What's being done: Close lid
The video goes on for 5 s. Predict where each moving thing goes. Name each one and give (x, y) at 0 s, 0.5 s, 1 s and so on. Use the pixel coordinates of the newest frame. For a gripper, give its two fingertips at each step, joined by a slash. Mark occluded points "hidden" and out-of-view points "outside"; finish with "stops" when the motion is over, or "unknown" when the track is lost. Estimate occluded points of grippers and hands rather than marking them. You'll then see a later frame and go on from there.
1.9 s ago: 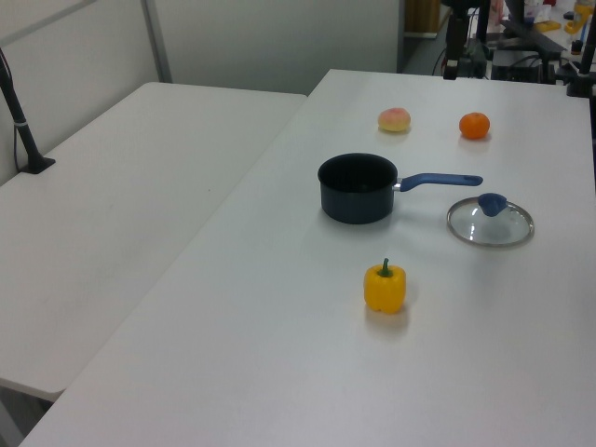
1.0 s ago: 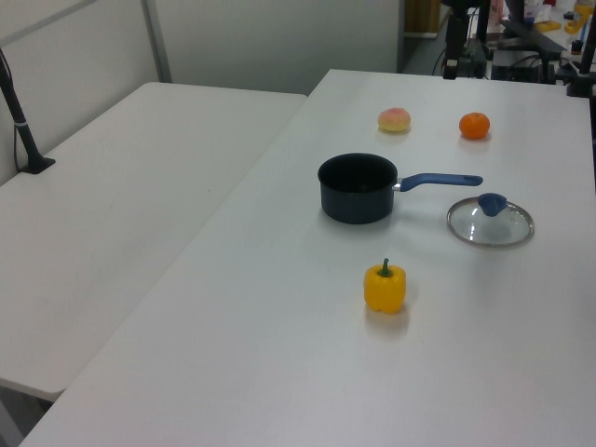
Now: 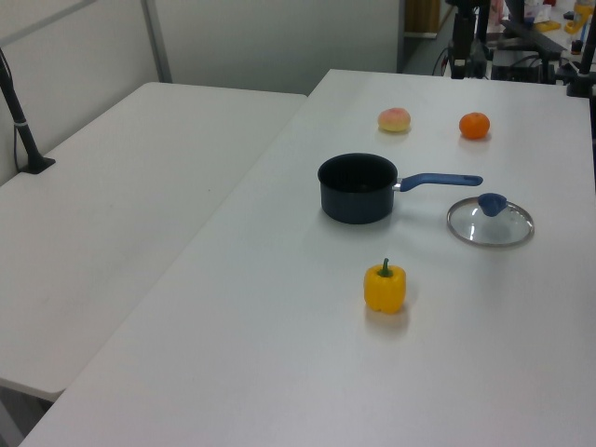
glass lid with blue knob: (491, 220) (491, 220) (491, 220) (491, 220) (491, 220) (491, 220) (491, 220) (491, 220) (490, 221) (510, 222) (525, 210)
gripper: (460, 62)/(457, 78) (468, 74)/(466, 91) (495, 98)/(495, 115) (523, 107)/(531, 124) (543, 144)/(555, 164) (504, 170)/(506, 194) (492, 182)/(489, 205) (489, 195)/(487, 219) (488, 202)/(486, 219) (506, 204)/(506, 222) (520, 193)/(523, 211)

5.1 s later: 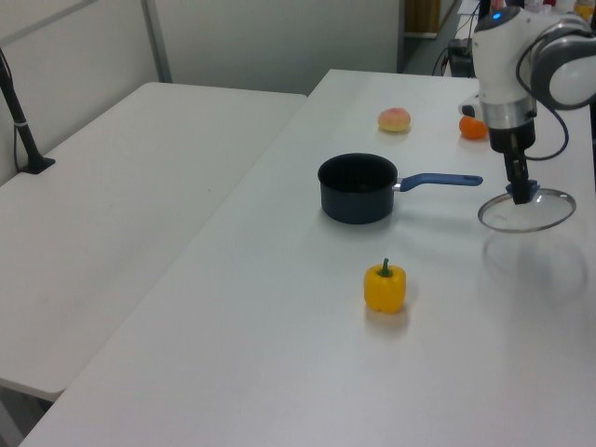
glass lid with blue knob: (527, 208) (505, 162) (457, 137) (409, 147) (376, 158) (366, 167) (360, 170) stops
gripper: (518, 189)/(521, 206) (498, 144)/(500, 159) (449, 117)/(448, 131) (404, 110)/(400, 125) (375, 142)/(372, 159) (366, 150)/(363, 168) (357, 153)/(355, 171) (357, 151)/(354, 168) (359, 150)/(356, 168) (360, 138)/(353, 165) (396, 97)/(380, 118)

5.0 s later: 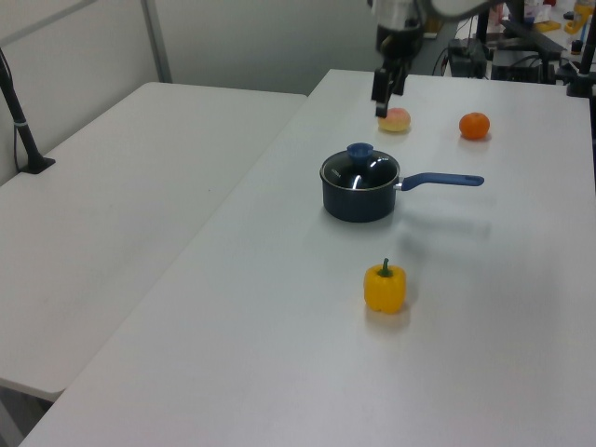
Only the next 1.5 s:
gripper: (397, 96)/(381, 117) (446, 53)/(428, 69) (464, 50)/(447, 63) (451, 57)/(444, 72)

